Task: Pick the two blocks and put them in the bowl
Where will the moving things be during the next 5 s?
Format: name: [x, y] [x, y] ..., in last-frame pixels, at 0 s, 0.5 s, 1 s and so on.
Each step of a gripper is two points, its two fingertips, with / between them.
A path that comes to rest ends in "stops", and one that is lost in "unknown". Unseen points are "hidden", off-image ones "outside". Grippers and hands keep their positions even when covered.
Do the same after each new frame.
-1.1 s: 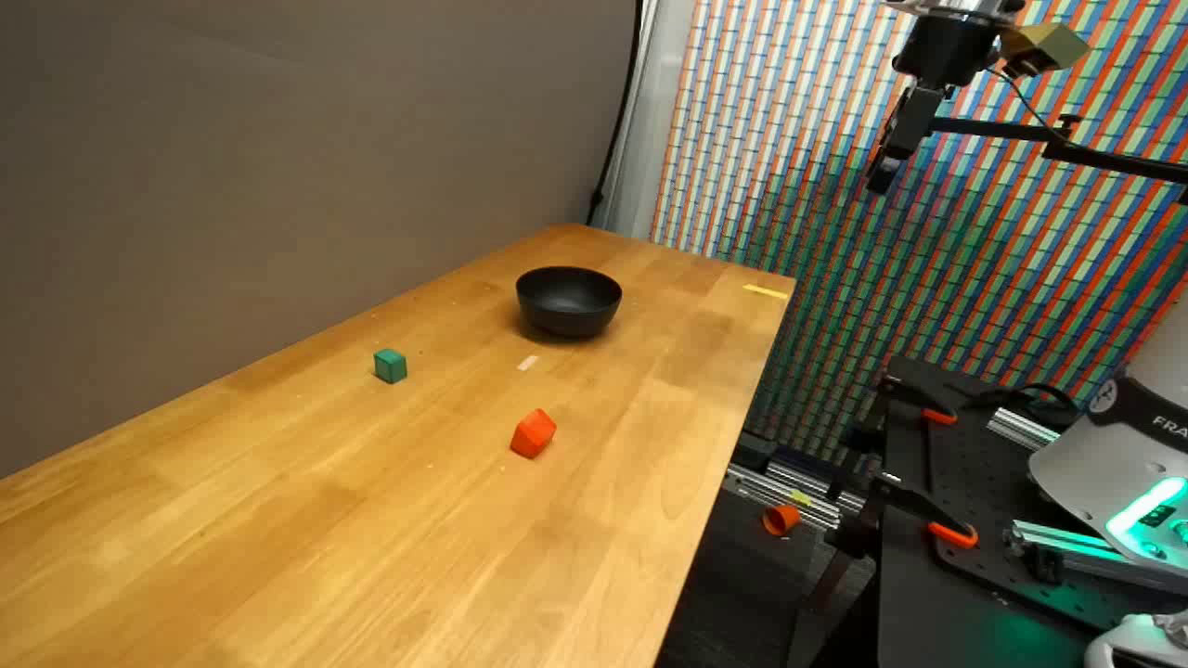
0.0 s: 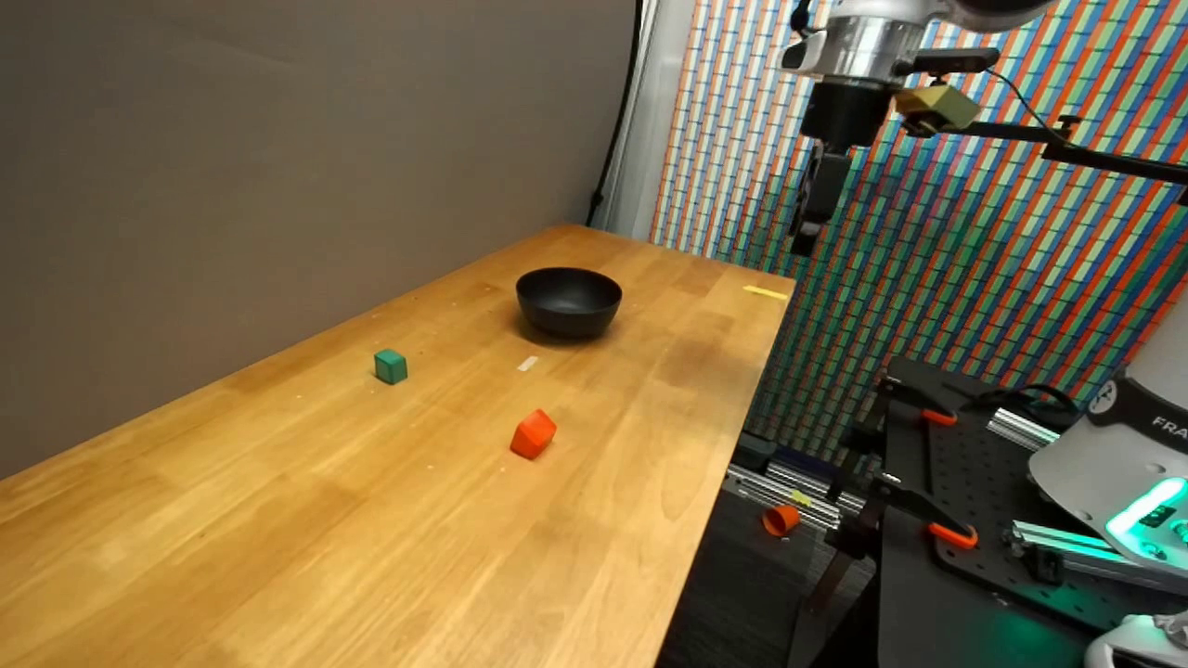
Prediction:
red block: [533, 434] [533, 434] [533, 434] [533, 434] [533, 434] [544, 421] [561, 384] [573, 263] [569, 263] [562, 294] [557, 312]
gripper: [797, 233]/[801, 250] [717, 317]/[725, 343] [610, 389]/[611, 425] [544, 420]/[526, 465] [532, 401]/[506, 452] [549, 401]/[525, 443] [561, 376]/[547, 400] [573, 243]/[558, 264] [581, 216]/[559, 242] [547, 278]/[517, 314] [482, 355]/[458, 394]

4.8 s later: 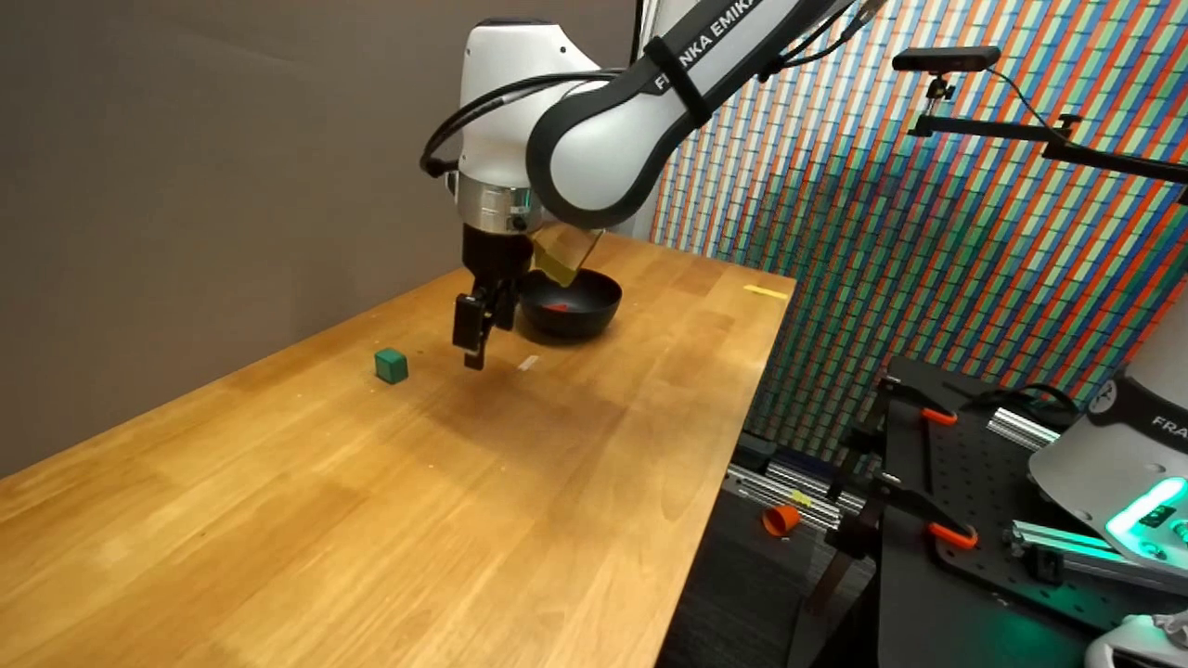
green block: [390, 366] [390, 366] [390, 366] [390, 366] [391, 366] [394, 367] [438, 320] [492, 267] [527, 248] [541, 274] [566, 300]
gripper: [503, 327]/[476, 363] [472, 372]/[449, 412] [448, 364]/[418, 406] [413, 350]/[375, 390] [407, 346]/[378, 376] [397, 367]/[387, 380] [454, 329]/[447, 343] [503, 254]/[496, 267] [540, 242]/[533, 253] [553, 255]/[544, 266] [557, 247]/[532, 273]

